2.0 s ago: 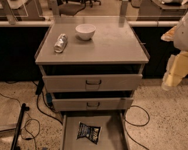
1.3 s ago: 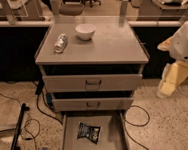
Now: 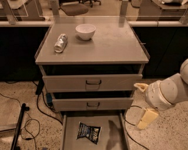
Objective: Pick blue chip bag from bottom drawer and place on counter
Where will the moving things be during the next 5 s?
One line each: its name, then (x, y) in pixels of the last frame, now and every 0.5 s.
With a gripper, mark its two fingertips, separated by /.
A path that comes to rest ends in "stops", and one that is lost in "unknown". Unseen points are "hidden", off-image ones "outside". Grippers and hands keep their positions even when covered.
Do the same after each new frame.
robot gripper: (134, 85)/(137, 129) (129, 90)/(130, 132) (120, 98)/(117, 135) (117, 101)/(114, 136) (113, 106)/(112, 139) (112, 107)/(110, 139) (110, 109)/(106, 138) (108, 111)/(105, 139) (106, 113)/(103, 139) (106, 113)/(106, 139) (105, 113)/(107, 140)

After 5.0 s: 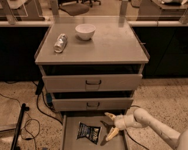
robot gripper: (105, 113)/(107, 140) (102, 117)/(103, 144) (100, 125)/(99, 149) (98, 126)/(95, 149) (97, 126)/(92, 149) (96, 126)/(91, 149) (94, 126)/(88, 149) (94, 125)/(86, 149) (93, 123)/(84, 148) (90, 125)/(83, 144) (88, 128)/(84, 140)

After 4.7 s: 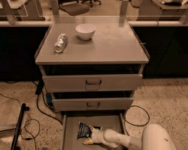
blue chip bag: (89, 133) (88, 134) (88, 134) (89, 132) (94, 130) (101, 126) (107, 120) (113, 113) (116, 110) (118, 109) (123, 105)
robot gripper: (89, 126)/(83, 143) (87, 129)/(84, 138) (86, 131)/(85, 136) (89, 129)/(87, 135) (94, 127)/(93, 134) (101, 123)/(100, 130) (108, 116)/(107, 123) (113, 109)/(113, 116) (115, 106)/(115, 114) (117, 105)/(117, 112) (123, 102)/(124, 111)

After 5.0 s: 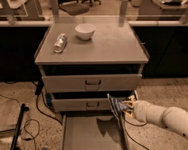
blue chip bag: (123, 105) (125, 99) (128, 85) (128, 81) (125, 71) (119, 59) (112, 51) (106, 47) (106, 41) (111, 38) (114, 41)
robot gripper: (123, 102)/(124, 111) (124, 95)/(127, 105) (126, 82)/(129, 93) (127, 77)/(130, 89) (124, 67)/(126, 78) (119, 54)/(120, 64) (113, 46)/(113, 56) (106, 41)/(106, 51) (106, 36)/(106, 45) (111, 32)/(110, 41) (114, 35)/(112, 44)

